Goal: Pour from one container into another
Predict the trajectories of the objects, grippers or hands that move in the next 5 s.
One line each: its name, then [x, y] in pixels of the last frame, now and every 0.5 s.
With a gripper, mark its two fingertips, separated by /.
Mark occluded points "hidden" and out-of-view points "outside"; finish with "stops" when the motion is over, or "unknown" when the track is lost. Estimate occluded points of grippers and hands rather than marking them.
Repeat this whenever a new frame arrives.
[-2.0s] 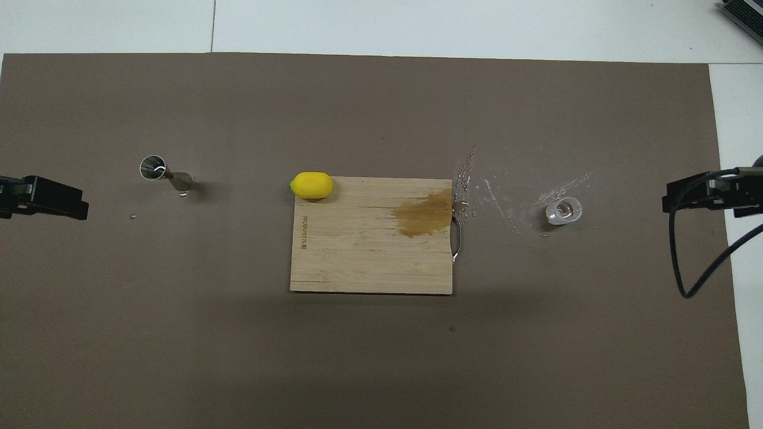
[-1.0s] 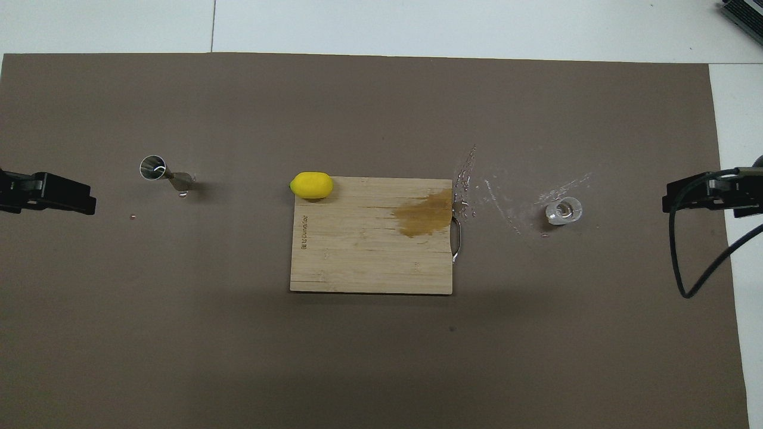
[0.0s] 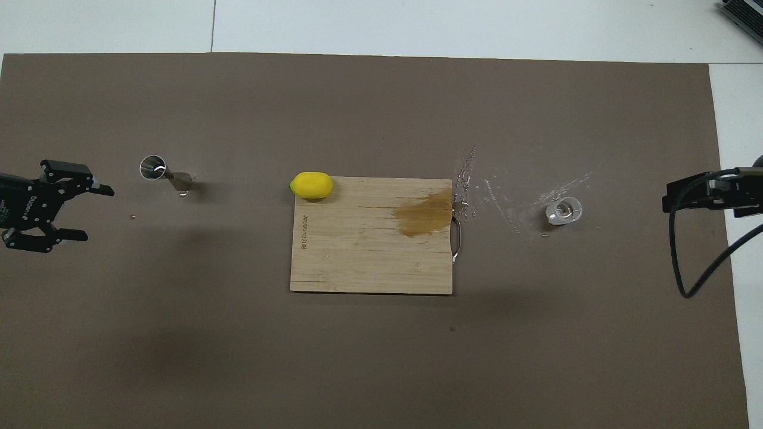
metal jigger: [166, 174] [166, 174] [166, 174] [166, 174] [166, 174] [166, 174] [167, 172] [171, 168] [232, 159] [325, 179] [401, 203]
robot's left gripper: [109, 192]/[84, 233] [99, 179]/[111, 227] [109, 175]/[133, 211] [123, 163]/[150, 192] [136, 158]/[164, 184] [143, 158]/[167, 181] [148, 159]/[166, 177] [152, 158]/[167, 173] [211, 139]/[224, 159] [323, 160]/[333, 182] [399, 190]/[409, 212]
robot's right gripper: [736, 209]/[668, 204] [736, 209]/[668, 204] [736, 209]/[668, 204] [736, 209]/[668, 204] [736, 209]/[668, 204] [736, 209]/[668, 204] [736, 209]/[668, 204] [735, 209]/[668, 204] [728, 217]/[665, 197] [687, 234]/[645, 189] [645, 227]/[623, 178]

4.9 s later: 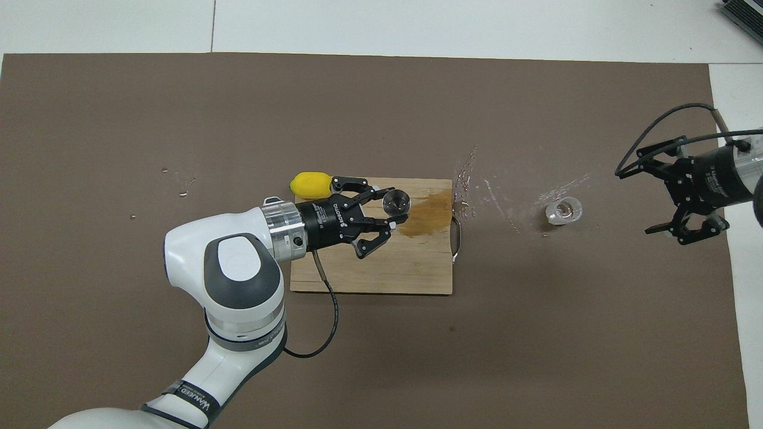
metal jigger: [397, 203] [417, 205] stops
clear shot glass: [563, 211] [563, 211] [563, 211] [563, 211] [563, 211] [563, 211] [563, 211] [563, 209] [537, 204] [496, 205] [473, 202]
robot's left gripper: [394, 190]/[404, 213] [415, 191]/[425, 214] [412, 195]/[422, 218] [416, 200]/[426, 222] [409, 195]/[424, 226] [408, 193]/[427, 234] [395, 156]/[419, 203] [309, 96]/[329, 151] [215, 42]/[229, 105] [183, 90]/[161, 143] [180, 162]/[130, 186]
robot's right gripper: [648, 227]/[624, 177] [635, 220]/[621, 173] [610, 219]/[609, 177] [591, 235]/[591, 195] [570, 236]/[573, 196] [559, 231]/[563, 192] [555, 230]/[558, 194] [556, 220]/[557, 199] [525, 217]/[525, 193] [488, 220]/[486, 196] [462, 221]/[459, 197]

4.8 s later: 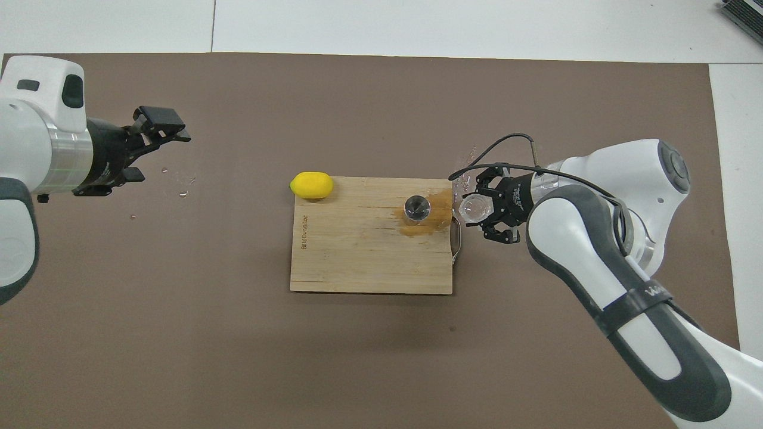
clear shot glass: [476, 207] [468, 193] [455, 186] [445, 187] [441, 189] [435, 193] [430, 196] hidden hidden hidden [429, 195]
robot's left gripper: [182, 136]/[140, 172] [161, 199]/[104, 207] [112, 219]/[49, 224] [92, 214]/[25, 220] [88, 214]/[20, 220] [90, 217]/[23, 222] stops
robot's right gripper: [469, 223]/[465, 198] [460, 212]/[458, 187] [452, 198]/[453, 173] [445, 204]/[443, 179] [445, 201]/[442, 176] [441, 204]/[436, 180] [440, 204]/[432, 180] [444, 202]/[434, 178] [441, 203]/[429, 180] stops

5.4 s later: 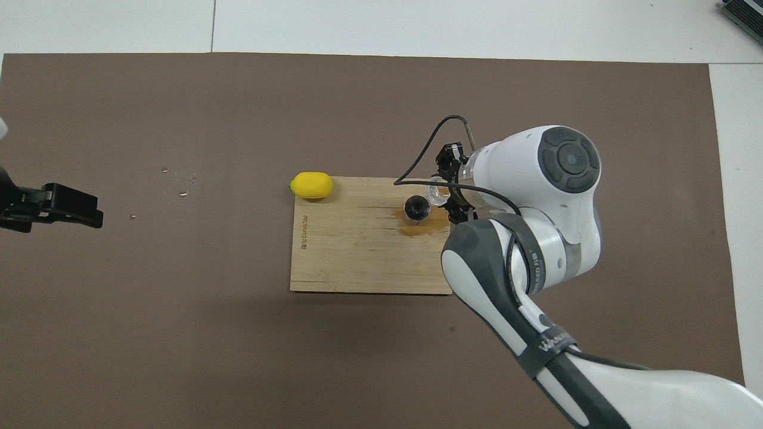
clear shot glass: [439, 191] [484, 183] [533, 195] [552, 205] [556, 209] stops
robot's right gripper: [442, 202]/[437, 177] [475, 195]/[475, 170] [522, 207]/[523, 184] [551, 219]/[550, 198] [553, 227]/[552, 187] [572, 225]/[561, 182] [624, 218]/[580, 202] [712, 191]/[651, 183] [757, 202]/[686, 194] [729, 211]/[660, 207] [726, 213]/[657, 210]

